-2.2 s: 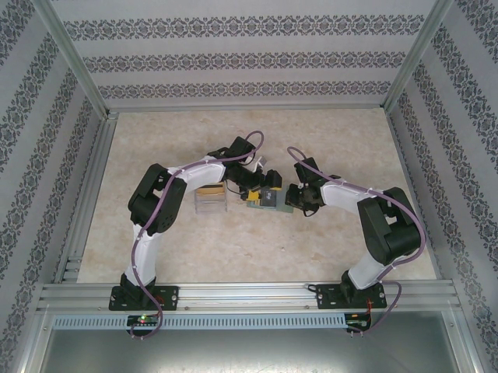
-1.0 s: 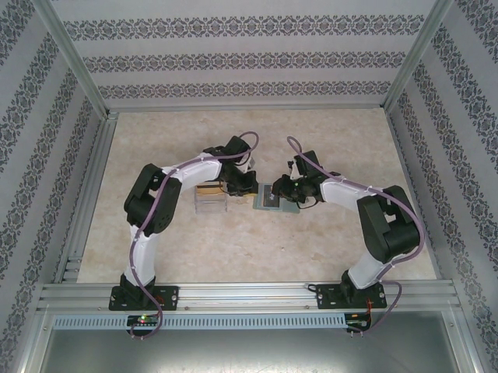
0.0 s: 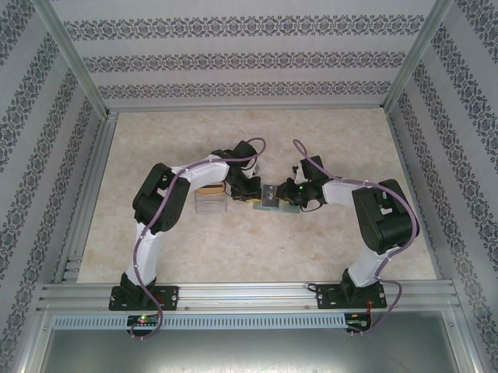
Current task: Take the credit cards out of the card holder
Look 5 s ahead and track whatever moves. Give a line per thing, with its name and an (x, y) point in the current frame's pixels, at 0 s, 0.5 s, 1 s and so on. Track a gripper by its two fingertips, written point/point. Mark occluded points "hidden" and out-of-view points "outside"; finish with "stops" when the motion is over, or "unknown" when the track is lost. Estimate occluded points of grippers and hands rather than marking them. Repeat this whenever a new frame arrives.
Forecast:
black credit card: (270, 196) (269, 195) (274, 197) (272, 196) (274, 196) (292, 196) (296, 185) (266, 178) (226, 173) (207, 173) (208, 176)
robot's left gripper: (258, 201)/(259, 200) (258, 201)/(258, 201) (257, 201)/(258, 201) (257, 201)/(258, 201) (257, 201)/(258, 201) (258, 200)/(258, 200) (256, 189)/(263, 188) (195, 153)/(222, 145) (133, 168)/(162, 152) (126, 176)/(156, 160) (127, 177)/(157, 161)
robot's right gripper: (276, 196)/(279, 198) (278, 196)/(278, 196) (281, 196)/(283, 198) (278, 196)/(281, 198) (279, 196)/(280, 196) (299, 195)/(300, 196) (305, 185)/(306, 186) (260, 167)/(261, 167) (215, 163)/(215, 163) (212, 172)/(212, 172) (213, 177)/(213, 177)

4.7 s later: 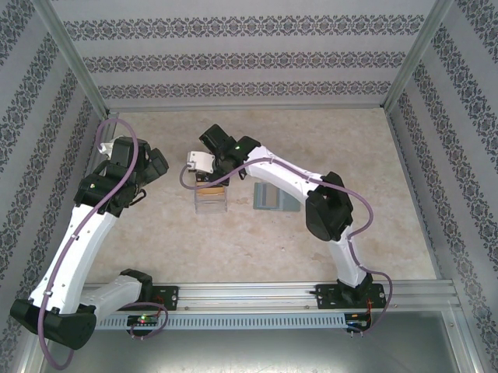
robot's left gripper: (126, 176)/(156, 160) (128, 178)/(158, 162) (130, 180)/(159, 165) (133, 182)/(162, 167) (160, 176)/(186, 164) (214, 178)/(231, 173) (249, 184)/(261, 182) (256, 195)/(267, 193) (260, 198)/(270, 196) (262, 198)/(276, 195) (266, 199)/(282, 195)
robot's right gripper: (212, 174)/(212, 173) (213, 177)/(213, 177) (212, 176)/(212, 170) (213, 171)/(214, 164) (229, 159)/(234, 153) (284, 179)/(293, 178) (300, 198)/(306, 200) (297, 201)/(302, 202) stops

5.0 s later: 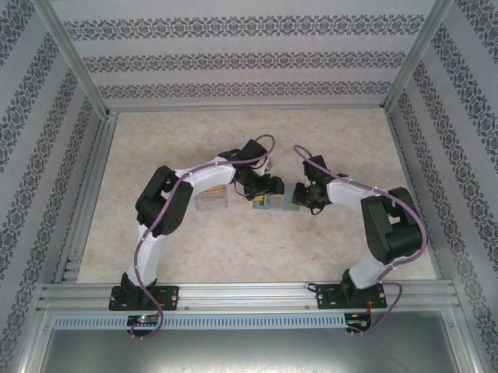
robot's left gripper: (265, 198)/(282, 195) (259, 195)/(277, 193) (260, 194)/(277, 192) (258, 195)/(274, 193) (259, 197)/(276, 196) (263, 198)/(282, 195) (263, 198)/(286, 195) (261, 190)/(284, 187) (258, 189)/(261, 189) (257, 196)/(260, 196) (258, 196)/(260, 196)
robot's right gripper: (296, 200)/(300, 202) (295, 200)/(300, 202) (295, 200)/(300, 202) (295, 200)/(300, 202) (294, 200)/(299, 202) (294, 200)/(299, 201) (292, 198)/(300, 201) (301, 181)/(308, 184) (279, 187)/(282, 189) (275, 192)/(278, 193) (278, 193)/(280, 195)

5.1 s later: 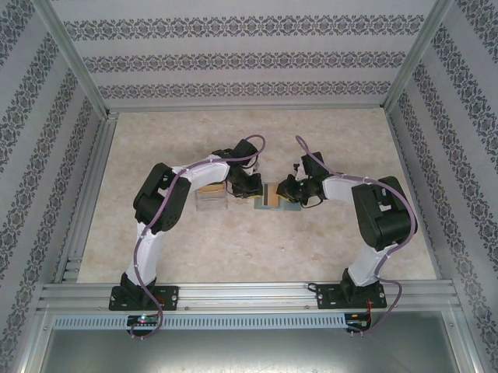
gold credit card with black stripe: (271, 195) (271, 195) (272, 195) (275, 195) (277, 195) (276, 186) (273, 175) (260, 167) (213, 171) (210, 183) (210, 185)
robot's left gripper: (258, 196)/(260, 196) (258, 197)/(260, 196) (258, 197)/(258, 196) (258, 197)/(258, 197) (258, 197)/(258, 197) (258, 196)/(258, 196) (254, 188)/(265, 186) (191, 152)/(216, 141) (142, 164)/(169, 148) (127, 173)/(155, 155) (128, 175)/(156, 158)
robot's right gripper: (277, 193)/(279, 195) (277, 194)/(277, 194) (281, 195)/(281, 195) (278, 194)/(281, 197) (281, 195)/(281, 195) (300, 193)/(301, 194) (306, 187)/(306, 187) (265, 162)/(266, 162) (214, 166)/(214, 166) (212, 180)/(212, 179) (213, 183)/(213, 183)

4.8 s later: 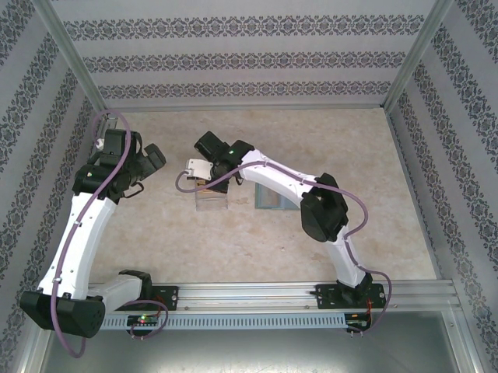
robot's left gripper: (128, 175)/(155, 158) (130, 177)/(157, 160) (132, 178)/(159, 162) (135, 179)/(162, 163) (173, 173)/(195, 161) (229, 181)/(245, 176) (252, 194)/(264, 191) (257, 198)/(269, 195) (258, 196)/(269, 193) stops
robot's right gripper: (213, 182)/(213, 182) (213, 185)/(213, 185) (212, 185)/(213, 180) (213, 180)/(215, 174) (248, 169)/(253, 165) (286, 190)/(291, 190) (296, 197)/(300, 198) stops

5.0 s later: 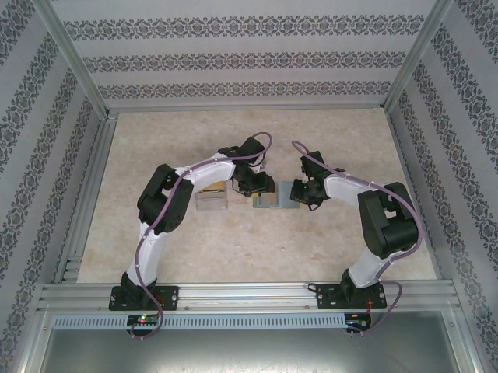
robot's left gripper: (260, 195)/(271, 193) (267, 196)/(278, 193) (273, 196)/(284, 192) (281, 195)/(292, 192) (274, 184)/(287, 181) (261, 189)/(274, 187) (259, 192)/(272, 189) (258, 193)/(271, 190) (259, 195)/(272, 192) (262, 196)/(278, 191) (265, 195)/(283, 189)

